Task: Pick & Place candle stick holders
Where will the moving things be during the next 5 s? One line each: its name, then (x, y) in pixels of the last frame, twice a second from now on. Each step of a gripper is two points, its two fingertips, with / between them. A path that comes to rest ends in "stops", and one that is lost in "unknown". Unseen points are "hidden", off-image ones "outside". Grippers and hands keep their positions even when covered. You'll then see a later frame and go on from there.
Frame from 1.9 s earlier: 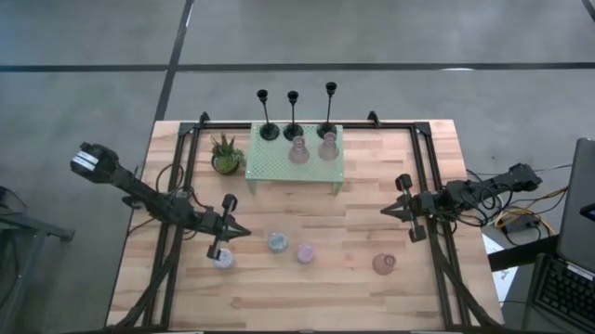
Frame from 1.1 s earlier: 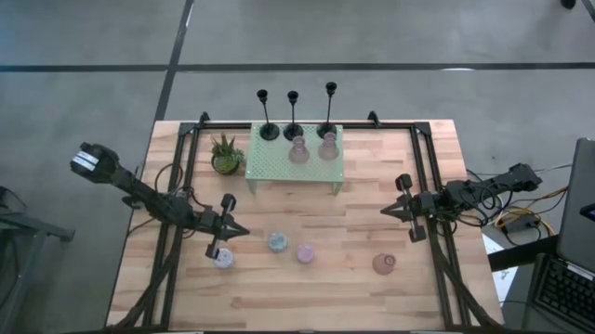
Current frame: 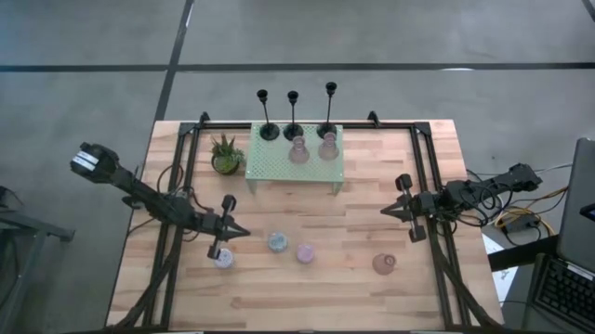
robot's right gripper: (381, 212)/(381, 212) (381, 212)/(381, 212) (381, 212)/(381, 212) (381, 212)/(381, 212) (381, 212)/(381, 212) (384, 194)/(384, 194) (396, 199)/(396, 199) (365, 213)/(365, 212) (346, 227)/(343, 217) (365, 249)/(360, 232) (387, 271)/(382, 253)

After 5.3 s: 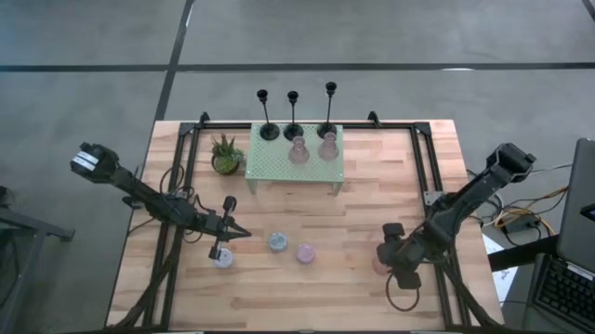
pink glass candlestick holder: (384, 263) (384, 263) (378, 261) (348, 245) (318, 215) (301, 187) (283, 160) (281, 182) (282, 216) (288, 231) (299, 232)
blue candle tin: (277, 242) (277, 242) (277, 242) (277, 242) (277, 242) (277, 242) (277, 242) (277, 242) (277, 246) (277, 259) (277, 259)
robot's right gripper: (388, 273)/(384, 257) (389, 271)/(386, 259) (386, 268)/(383, 257) (356, 254)/(352, 243) (312, 224)/(308, 213) (281, 187)/(279, 176) (276, 163)/(275, 153) (274, 160)/(273, 152) (286, 163)/(285, 158) (302, 190)/(301, 188) (322, 233)/(319, 230)

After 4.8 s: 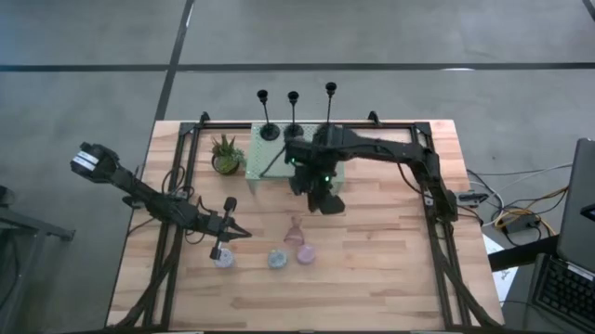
pink glass candlestick holder: (295, 232) (303, 231) (305, 231) (306, 231) (311, 231) (319, 230) (330, 229) (337, 226) (336, 227) (329, 228) (302, 223)
robot's right gripper: (312, 213)/(311, 211) (341, 247)/(338, 245) (339, 239)/(338, 233) (308, 234)/(312, 219) (293, 229)/(303, 215) (291, 230)/(300, 218) (307, 218)/(317, 205) (328, 221)/(339, 210) (327, 226)/(335, 217) (321, 227)/(325, 221) (288, 228)/(291, 221)

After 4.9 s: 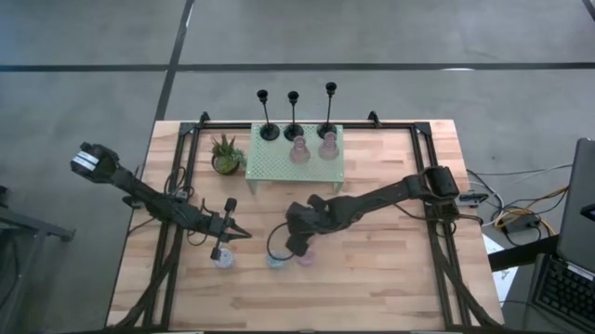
pink glass candlestick holder: (307, 225) (272, 210) (270, 184) (268, 158) stops
robot's right gripper: (292, 230)/(296, 224) (264, 214)/(267, 206) (254, 181)/(257, 173) (259, 154)/(264, 148) (261, 156)/(266, 150) (263, 156)/(268, 150) (265, 157)/(270, 151) (265, 161)/(272, 153) (264, 159)/(271, 151) stops

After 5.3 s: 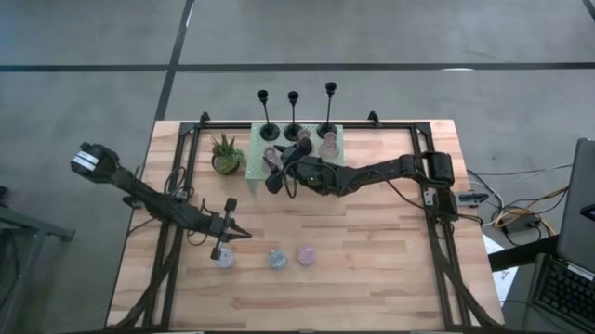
robot's right gripper: (264, 157)/(274, 147) (265, 151)/(277, 138) (261, 174)/(267, 163) (265, 178)/(265, 178) (269, 175)/(269, 175) (271, 166)/(271, 166) (272, 160)/(272, 160) (272, 169)/(272, 169) (312, 182)/(312, 181) (350, 184)/(350, 184) (368, 184)/(368, 184)

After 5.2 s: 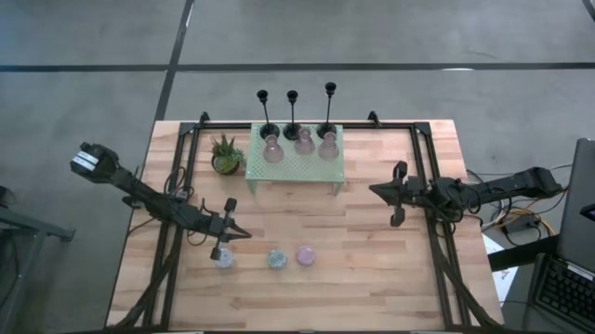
robot's left gripper: (251, 236)/(251, 237) (251, 236)/(251, 237) (252, 236)/(251, 237) (265, 225)/(264, 226) (299, 228)/(300, 234) (308, 232)/(312, 255) (305, 245)/(307, 267) (306, 249)/(307, 271) (306, 252)/(307, 273) (308, 253)/(309, 272) (313, 239)/(314, 259)

